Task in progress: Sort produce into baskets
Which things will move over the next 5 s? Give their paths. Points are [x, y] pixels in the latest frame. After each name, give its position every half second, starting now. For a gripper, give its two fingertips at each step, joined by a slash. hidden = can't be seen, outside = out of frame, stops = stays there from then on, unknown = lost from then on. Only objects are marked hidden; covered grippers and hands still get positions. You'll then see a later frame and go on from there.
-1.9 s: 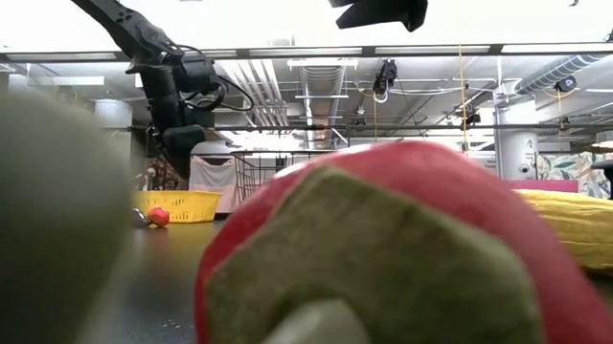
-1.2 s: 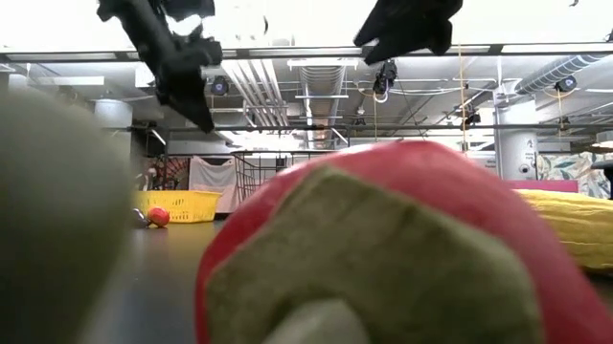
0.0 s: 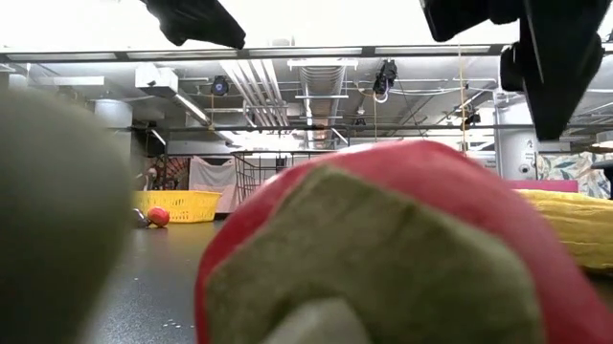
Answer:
yellow corn cob: [584, 229] [584, 229] [578, 218] [536, 160] [468, 107] [477, 147] hidden hidden hidden hidden hidden
left gripper: [241, 49]/[245, 35] [242, 54]/[247, 42] [238, 51]/[243, 42] [235, 57]/[240, 49] [236, 58]/[241, 49] [238, 61]/[243, 52] [239, 63]/[245, 54] [239, 64]/[245, 55] [214, 84]/[219, 72] [140, 104]/[158, 93] [140, 112]/[153, 93]
right gripper: [547, 140]/[539, 126] [571, 182]/[538, 191] [549, 236]/[526, 224] [521, 177]/[511, 165] [445, 117]/[467, 108] [460, 154]/[479, 147] [461, 170]/[488, 171] [452, 171]/[492, 176] [440, 149]/[466, 156] [420, 133]/[413, 127] [428, 124]/[431, 106]

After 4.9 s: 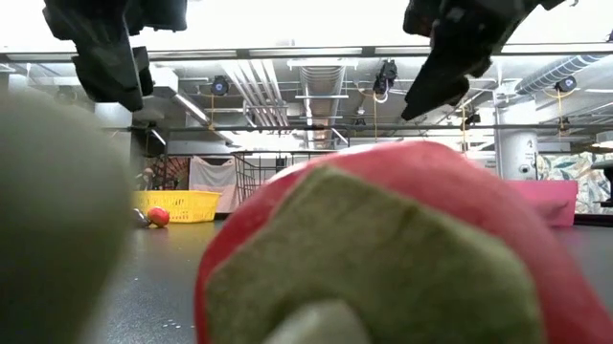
white garlic bulb: hidden hidden hidden hidden hidden hidden hidden hidden hidden [337, 97] [328, 61]
left gripper: [137, 111]/[151, 95] [154, 115]/[162, 88] [183, 117]/[189, 103] [187, 114]/[193, 100] [190, 112]/[197, 98] [191, 112]/[198, 97] [193, 111]/[199, 96] [198, 107]/[203, 94] [193, 111]/[196, 100] [202, 107]/[208, 95] [215, 88]/[217, 72]
right gripper: [404, 119]/[406, 99] [525, 144]/[529, 132] outside outside outside outside outside outside outside [326, 92]/[343, 106] [316, 52]/[330, 73]

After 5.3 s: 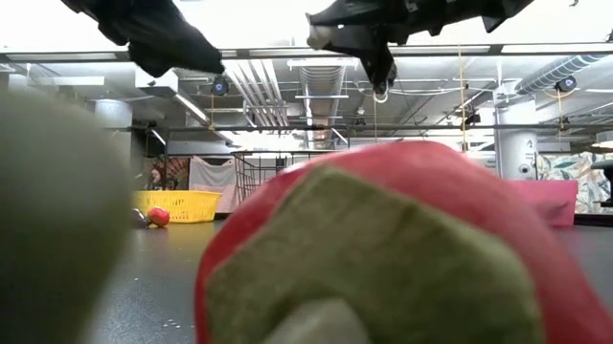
white garlic bulb: [320, 32] [316, 36] [312, 47] [313, 50] [314, 54] [314, 57] [387, 99] [448, 136] [460, 148] hidden hidden
left gripper: [223, 74]/[221, 54] [237, 56]/[236, 39] [250, 45]/[250, 32] [251, 42]/[251, 30] [251, 39]/[252, 28] [252, 36]/[253, 26] [250, 42]/[251, 32] [246, 50]/[248, 41] [236, 73]/[239, 63] [199, 95]/[204, 85] [122, 104]/[130, 94]
right gripper: [308, 19]/[319, 46] [305, 24]/[316, 49] [304, 38]/[314, 58] [304, 42]/[315, 61] [304, 46]/[315, 64] [305, 51]/[316, 67] [378, 100]/[392, 104] [439, 143]/[456, 142] [448, 158]/[472, 161] [441, 156]/[467, 159] [433, 152]/[458, 155]

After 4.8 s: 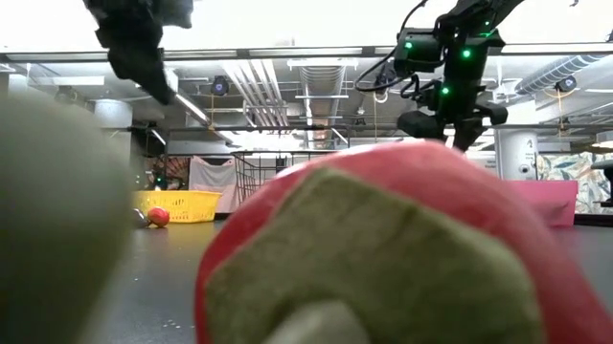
dark red apple: hidden hidden hidden hidden hidden hidden hidden [233, 87] [267, 104] [296, 139] [291, 160]
left gripper: [168, 105]/[175, 95] [55, 101]/[63, 94] outside outside outside outside outside [241, 94]/[230, 84] [278, 107]/[261, 101] [308, 140]/[286, 135] [304, 161]/[282, 154]
right gripper: [434, 153]/[460, 155] [432, 151]/[456, 155] [428, 149]/[450, 153] [427, 150]/[447, 153] stops

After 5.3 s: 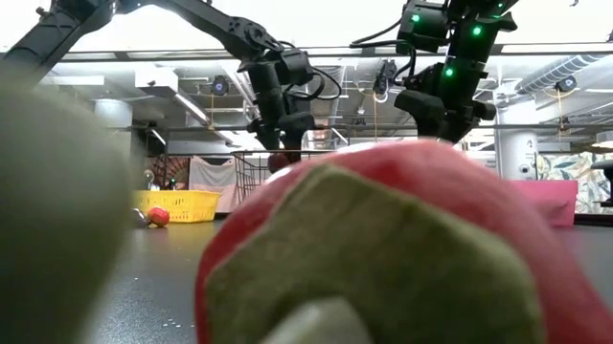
left gripper: [295, 167]/[272, 156] [292, 153]/[273, 150] [276, 104]/[276, 96] [189, 67]/[196, 56] outside outside outside outside outside outside outside
right gripper: [425, 150]/[443, 153] [425, 150]/[443, 153] [425, 150]/[443, 153] [424, 150]/[440, 153] [421, 150]/[435, 153] [419, 150]/[434, 153] [419, 150]/[433, 153] [419, 150]/[433, 153] [419, 150]/[433, 153] [380, 131]/[394, 136] [348, 47]/[352, 51]

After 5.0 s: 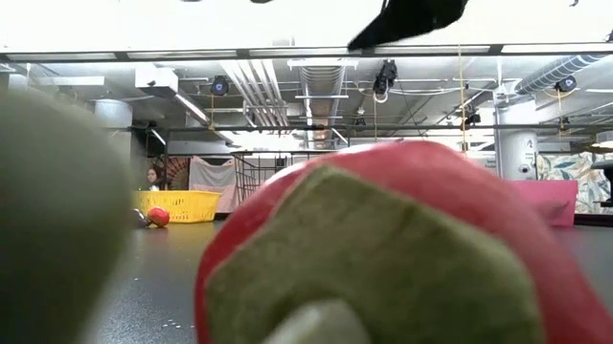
round orange fruit: hidden [272, 2] [284, 0] [290, 0] [292, 2] [294, 5] [306, 55] [309, 113] [299, 144] hidden hidden
left gripper: outside [268, 2]/[266, 0] [279, 0]/[272, 0] [285, 0]/[278, 0] [288, 5]/[282, 0] [290, 10]/[286, 0] [260, 44]/[262, 16] [233, 69]/[239, 30] [224, 70]/[231, 33] [221, 72]/[229, 36] [219, 74]/[227, 39]
right gripper: [348, 47]/[352, 51] outside outside outside outside outside outside [294, 105]/[323, 112] [287, 144]/[316, 147] [292, 156]/[324, 158] [296, 166]/[331, 166]

